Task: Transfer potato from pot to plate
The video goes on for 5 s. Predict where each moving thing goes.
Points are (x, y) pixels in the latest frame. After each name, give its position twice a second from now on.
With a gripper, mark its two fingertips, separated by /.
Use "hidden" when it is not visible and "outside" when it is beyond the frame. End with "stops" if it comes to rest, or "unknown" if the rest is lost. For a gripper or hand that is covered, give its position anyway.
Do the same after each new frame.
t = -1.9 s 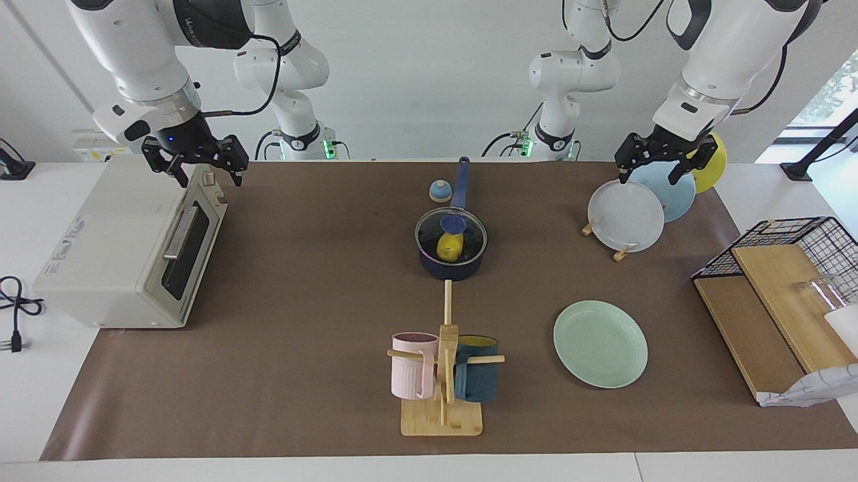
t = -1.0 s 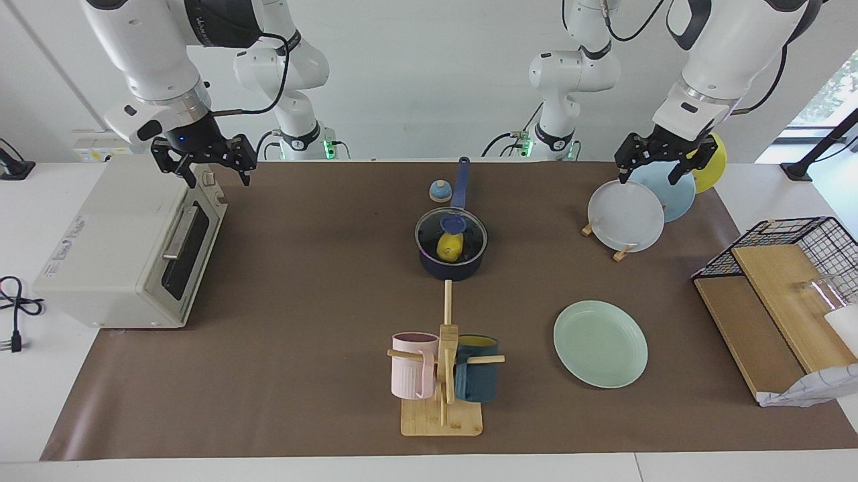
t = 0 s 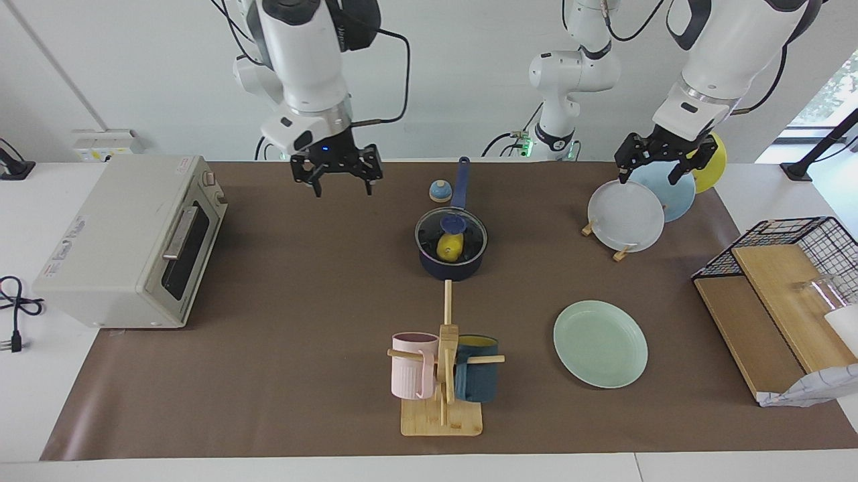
glass lid with blue knob: (450, 236) (450, 236) (450, 236) (450, 236) (450, 236) (449, 236) (426, 245) (368, 267) (326, 274) (284, 269) (270, 269)
robot's left gripper: (625, 180)/(671, 180) (625, 180)/(671, 180) (625, 180)/(671, 180) (625, 180)/(671, 180) (619, 180)/(665, 181) (614, 180)/(659, 181) (607, 180)/(652, 182) (562, 186)/(605, 185) (486, 201)/(525, 197) (445, 226)/(480, 222) (434, 238)/(468, 233)
robot's right gripper: (317, 193)/(363, 192) (411, 209)/(454, 208) (427, 212)/(467, 210) (436, 222)/(473, 219) (435, 227)/(470, 224) (440, 229)/(465, 227) (428, 226)/(454, 224) (356, 254)/(386, 251) (298, 264)/(327, 259) (262, 267)/(290, 261) (254, 264)/(280, 258)

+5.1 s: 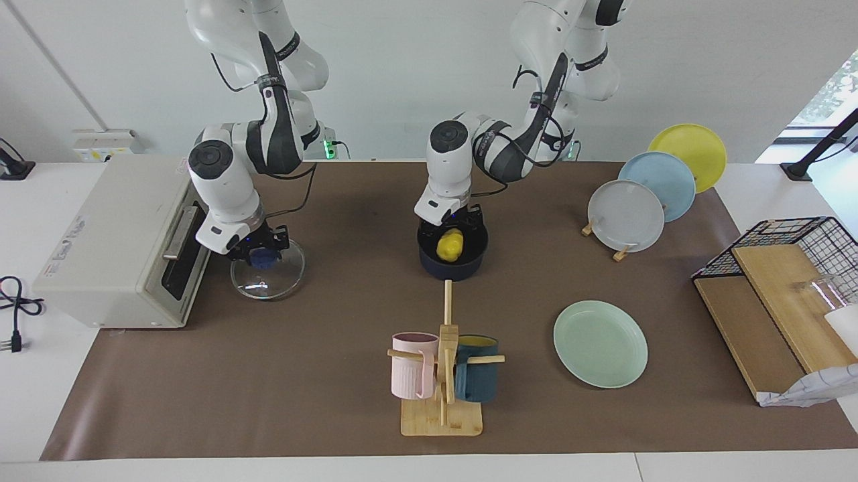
yellow potato: (450, 245) (450, 245) (451, 245) (452, 245) (453, 246) (474, 230) (546, 253) (603, 305) (594, 332) stops
robot's left gripper: (434, 239)/(467, 234) (433, 241)/(467, 236) (433, 243)/(466, 238) (439, 243)/(463, 240) (440, 243)/(463, 239) (459, 227)/(485, 222) (547, 257)/(575, 252) (590, 314)/(616, 311) (581, 325)/(606, 322) (583, 324)/(609, 321) (601, 316)/(638, 310)
robot's right gripper: (251, 263)/(277, 257) (251, 263)/(278, 257) (244, 262)/(282, 254) (217, 241)/(262, 233) (201, 204)/(250, 198) (204, 188)/(253, 182) (198, 184)/(248, 180) (191, 183)/(242, 179) (179, 181)/(230, 179) stops

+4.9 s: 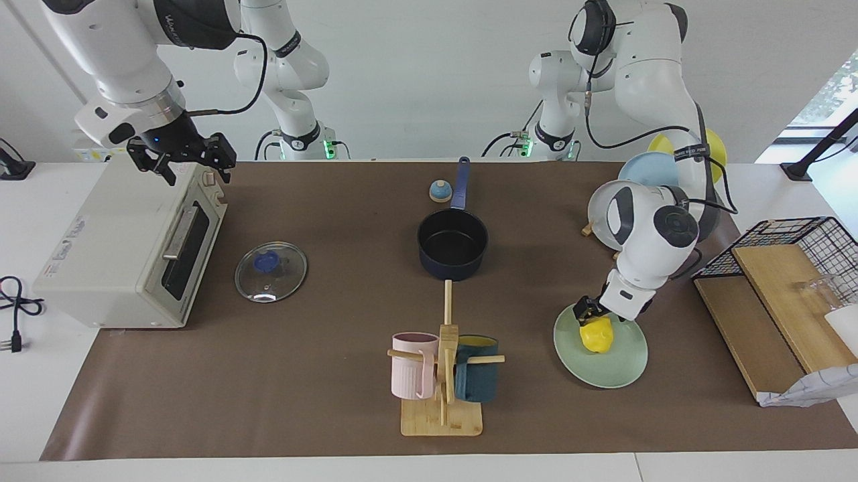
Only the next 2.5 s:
robot's left gripper: (592, 320)/(629, 314) (625, 276)/(665, 270) (640, 203)/(684, 198) (636, 190)/(681, 188) (639, 168)/(682, 166) (631, 172)/(676, 172)

